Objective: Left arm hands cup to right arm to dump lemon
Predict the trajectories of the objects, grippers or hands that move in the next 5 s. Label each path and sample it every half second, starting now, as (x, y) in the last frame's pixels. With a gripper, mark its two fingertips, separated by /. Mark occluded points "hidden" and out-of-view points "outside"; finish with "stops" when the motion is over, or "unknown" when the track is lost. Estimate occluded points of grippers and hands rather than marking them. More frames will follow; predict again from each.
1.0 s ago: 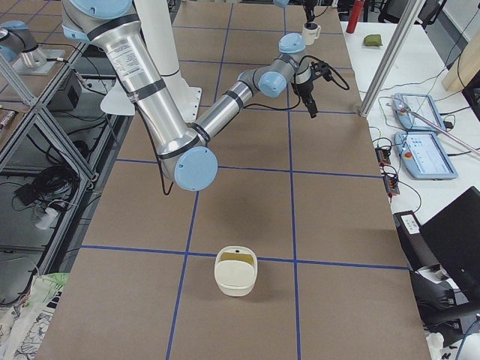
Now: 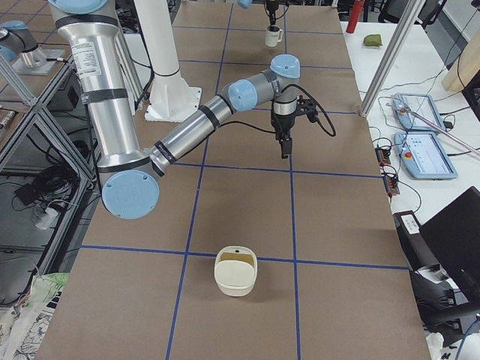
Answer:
white mug: (274, 36) (269, 38) (267, 40) stops
robot's left gripper: (272, 32)/(272, 32) (266, 35)/(266, 36) (264, 31)/(263, 36) (274, 19)/(271, 26) (288, 1)/(284, 9) outside/(284, 3) outside/(282, 4) outside/(279, 3) outside/(277, 0) outside outside
robot's right gripper: (279, 141)/(285, 158) (272, 150)/(276, 168) (268, 157)/(272, 175) (269, 166)/(273, 184) (264, 188)/(267, 209) (259, 205)/(263, 228) (260, 211)/(261, 236) stops

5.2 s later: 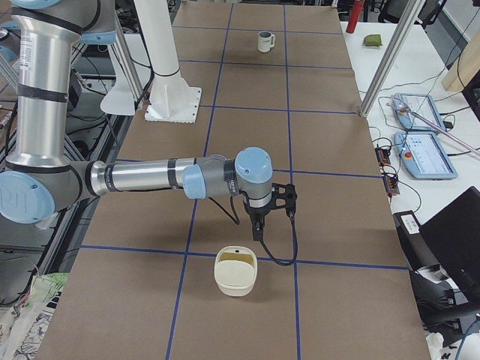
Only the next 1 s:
robot's right gripper: (260, 211)/(260, 237) (255, 216)/(252, 241) (253, 220)/(249, 245)

